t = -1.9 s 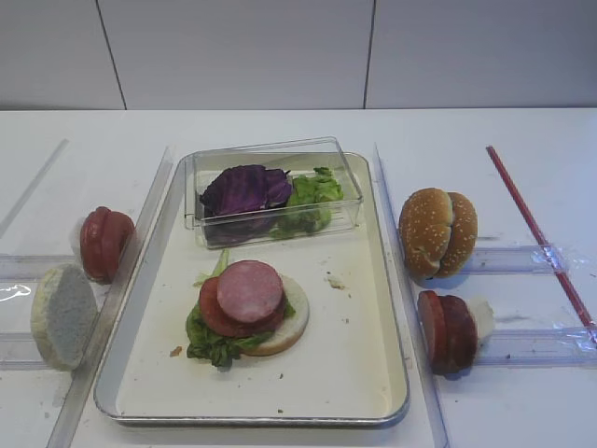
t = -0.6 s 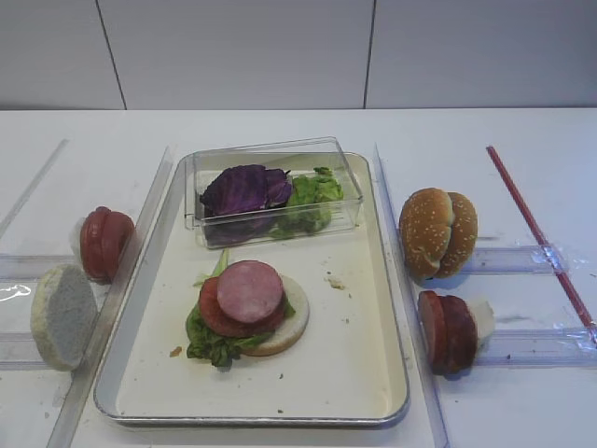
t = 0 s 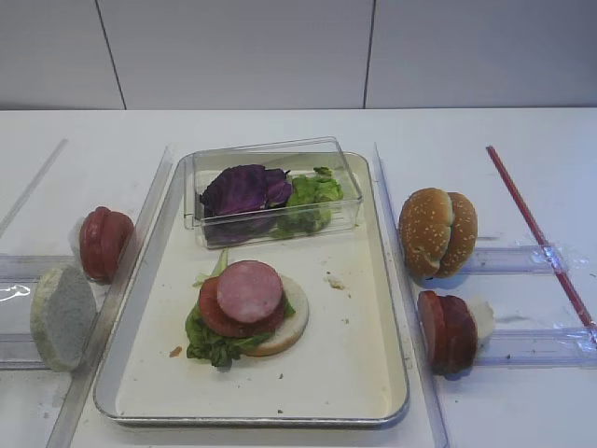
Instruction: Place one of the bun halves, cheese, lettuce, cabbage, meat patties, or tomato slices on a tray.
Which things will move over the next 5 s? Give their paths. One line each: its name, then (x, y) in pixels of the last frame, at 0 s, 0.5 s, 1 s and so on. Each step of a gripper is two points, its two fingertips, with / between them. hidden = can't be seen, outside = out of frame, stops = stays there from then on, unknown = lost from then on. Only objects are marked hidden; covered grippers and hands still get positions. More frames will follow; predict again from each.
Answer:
purple cabbage leaf: (235, 189) (235, 189) (235, 189) (235, 189) (235, 189) (235, 189) (238, 190) (239, 184) (238, 167) (233, 134) (220, 104)
robot's left gripper: outside outside (58, 101)/(102, 102) (202, 132)/(244, 137) (223, 173)/(261, 178) (230, 189)/(265, 194) (242, 191)/(253, 192) (246, 190)/(250, 191) (244, 162)/(248, 163) (240, 126)/(243, 127) (212, 97)/(216, 98)

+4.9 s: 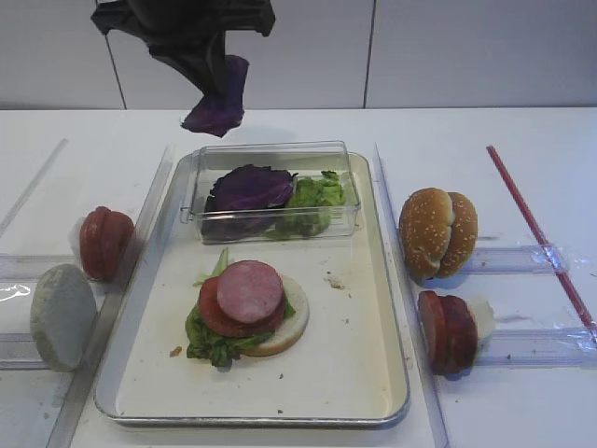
purple cabbage leaf: (217, 99) (231, 131) (253, 217) (243, 258) (241, 273) (245, 275) (248, 281) (250, 287) (251, 292) stops
robot's left gripper: (219, 89)/(223, 90) (237, 118)/(242, 119) (261, 212)/(266, 213) (246, 253)/(250, 255) (247, 267)/(251, 269) (255, 271)/(260, 273) (259, 268)/(264, 270) (249, 272)/(275, 281) (246, 233)/(283, 246) (185, 173)/(223, 180) (3, 130)/(46, 131)

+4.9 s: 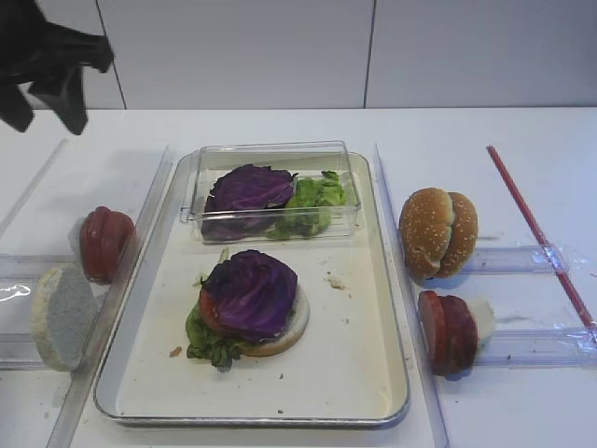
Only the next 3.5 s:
robot's left gripper: (36, 125)/(78, 127) outside outside outside outside stops

